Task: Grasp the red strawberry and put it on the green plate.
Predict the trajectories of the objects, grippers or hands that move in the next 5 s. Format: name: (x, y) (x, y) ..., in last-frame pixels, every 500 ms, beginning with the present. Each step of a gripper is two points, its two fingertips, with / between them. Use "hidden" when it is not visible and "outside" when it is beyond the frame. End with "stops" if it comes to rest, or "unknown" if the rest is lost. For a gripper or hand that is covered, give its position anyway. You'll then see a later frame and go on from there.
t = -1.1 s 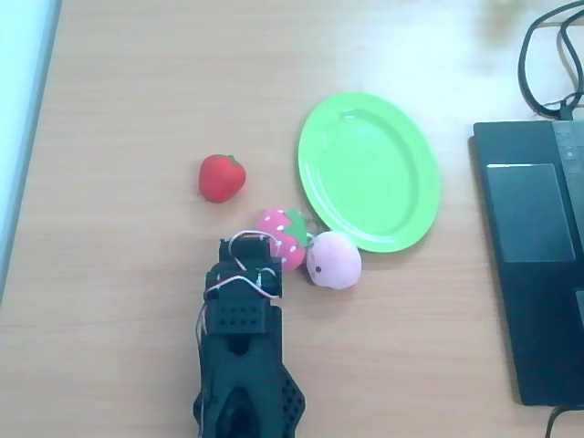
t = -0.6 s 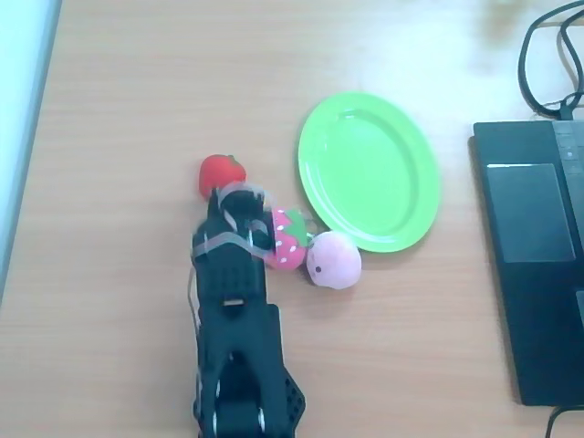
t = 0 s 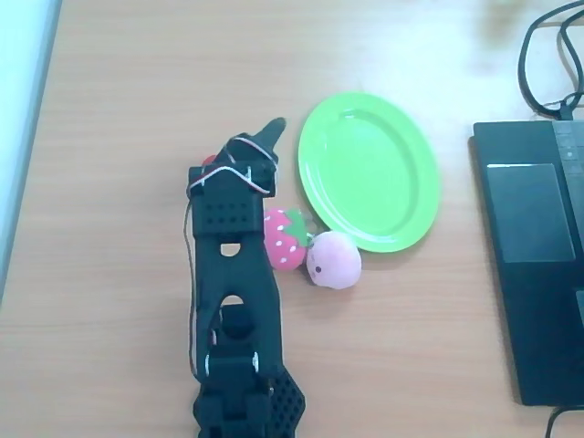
red strawberry: (222, 178) hidden (222, 178) hidden hidden hidden hidden hidden hidden (364, 164) (369, 160)
gripper: (249, 175)/(193, 240) (244, 197)/(183, 268) (225, 184)/(169, 254) (223, 187)/(170, 255) (224, 189)/(174, 253) (229, 186)/(203, 218) (232, 164)/(213, 193) (288, 149)/(282, 180) (353, 165)/(344, 195) (377, 166)/(364, 194) (375, 167)/(348, 226)

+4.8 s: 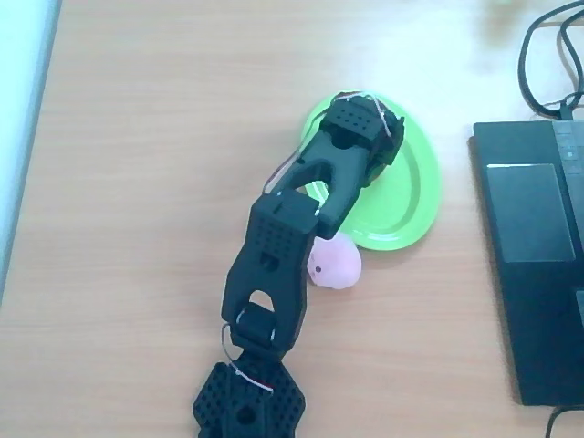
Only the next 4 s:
gripper: (376, 165)/(355, 211) (357, 160)/(328, 228) (278, 104)/(273, 139) (262, 189)/(262, 189) (253, 221)/(253, 221) (246, 263)/(246, 263) stops

